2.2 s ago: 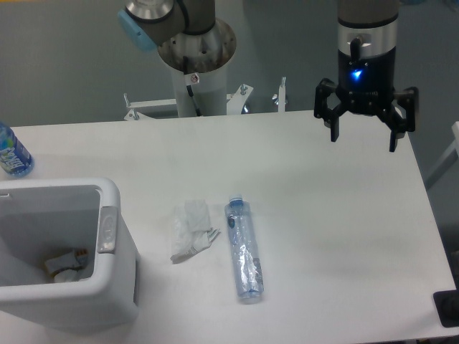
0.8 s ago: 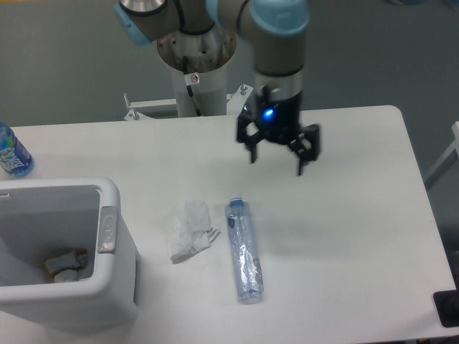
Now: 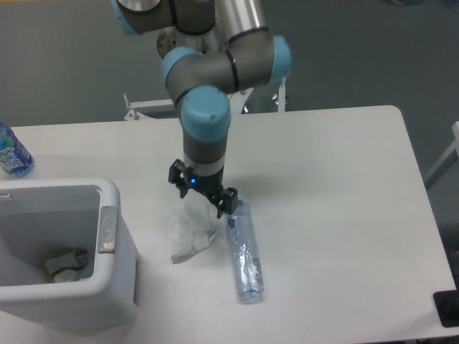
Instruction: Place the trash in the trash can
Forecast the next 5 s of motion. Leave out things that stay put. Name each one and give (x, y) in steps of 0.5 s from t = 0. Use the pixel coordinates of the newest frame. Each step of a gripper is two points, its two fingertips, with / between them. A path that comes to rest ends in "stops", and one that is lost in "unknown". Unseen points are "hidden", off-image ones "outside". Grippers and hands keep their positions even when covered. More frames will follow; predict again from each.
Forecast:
crumpled white wrapper: (192, 231) (192, 231) (193, 231) (197, 227) (206, 223) (228, 228) (239, 231) (219, 222) (168, 234) (118, 245) (77, 256)
gripper: (219, 214)/(186, 196) (210, 221)/(177, 204) (210, 218)/(188, 207) (203, 212)/(203, 212) (222, 205)/(222, 205) (237, 208)/(237, 208) (273, 198)/(273, 198) (231, 188)/(231, 188) (127, 207)/(127, 207) (63, 208)/(63, 208) (84, 217)/(31, 190)

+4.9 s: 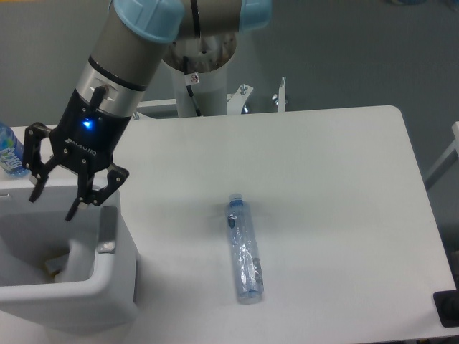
crumpled white wrapper: (78, 254) (74, 263) (72, 267) stops
gripper: (79, 218)/(34, 194) (104, 221)/(41, 197) (217, 235)/(154, 240) (297, 239)/(242, 250) (299, 268)/(251, 276) (287, 281)/(245, 289) (280, 281)/(239, 288) (275, 288)/(235, 294) (274, 284)/(235, 291) (268, 285)/(237, 290) (266, 286)/(239, 290)

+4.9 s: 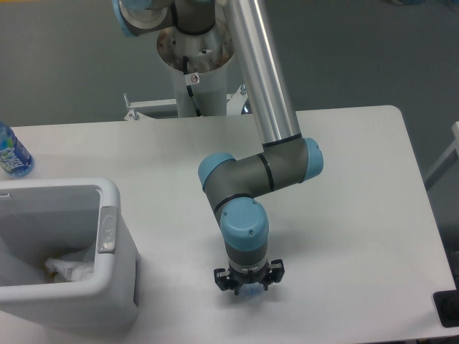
clear empty plastic bottle: (245, 250) (245, 250) (247, 250) (251, 254) (255, 258) (250, 258) (174, 249) (99, 247) (80, 250) (75, 256) (67, 263)
gripper: (266, 286)/(239, 290) (265, 286)/(240, 290) (268, 288)/(243, 292) (273, 292)/(246, 295) (292, 305)/(256, 309) (290, 294)/(249, 299) (203, 281)/(154, 281) (122, 278)/(71, 275) (70, 295)/(14, 288) (77, 290)/outside (216, 258)/(140, 257)

